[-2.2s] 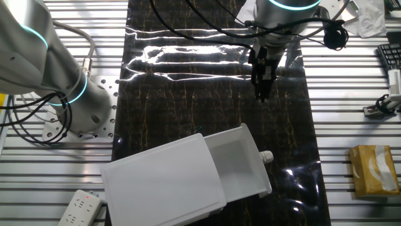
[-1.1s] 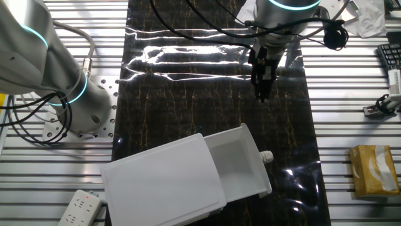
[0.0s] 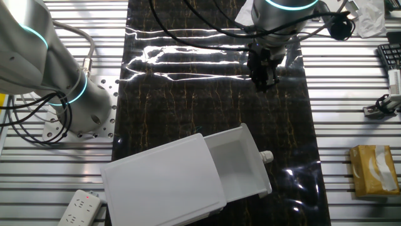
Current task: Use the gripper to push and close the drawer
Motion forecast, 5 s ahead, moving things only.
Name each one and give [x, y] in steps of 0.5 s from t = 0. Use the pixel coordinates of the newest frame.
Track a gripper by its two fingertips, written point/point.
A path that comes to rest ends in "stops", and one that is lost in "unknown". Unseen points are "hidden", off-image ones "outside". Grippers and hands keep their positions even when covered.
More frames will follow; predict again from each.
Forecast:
white plastic drawer: [208, 171] [208, 171] [208, 171] [208, 171] [208, 171] [208, 171] [208, 171] [208, 171] [208, 171] [206, 172] [194, 174]
black robot gripper: [263, 92]/[262, 87] [263, 89]/[261, 83] [263, 89]/[262, 83] [269, 93]/[268, 88] [281, 104]/[280, 99] [278, 115]/[276, 110] [274, 126]/[272, 120] [270, 136]/[268, 131] [256, 137]/[254, 131] [251, 139]/[249, 133] [240, 141]/[238, 135]

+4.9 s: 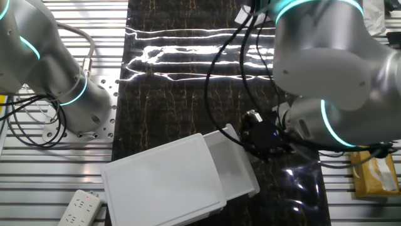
white plastic drawer: [195, 174] [191, 175] [188, 176] stops
black robot gripper: [241, 141]/[239, 135] [236, 141]/[234, 135] [233, 140]/[231, 134] [231, 139]/[229, 134] [231, 140]/[229, 134] [231, 140]/[229, 134] [231, 139]/[229, 134] [231, 139]/[229, 134] [231, 139]/[229, 134] [236, 138]/[234, 133] [236, 139]/[234, 133]

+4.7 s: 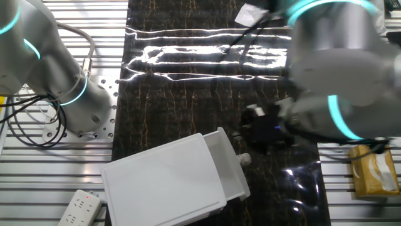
white plastic drawer: [186, 176] [186, 176] [186, 176] [183, 177] [175, 180] [171, 181] [170, 182] stops
black robot gripper: [237, 138]/[235, 132] [235, 139]/[233, 133] [233, 140]/[231, 134] [226, 138]/[224, 133] [218, 139]/[216, 133] [214, 139]/[212, 133] [211, 139]/[209, 133] [210, 139]/[208, 134] [211, 141]/[210, 135] [218, 134]/[216, 128] [225, 123]/[224, 118]

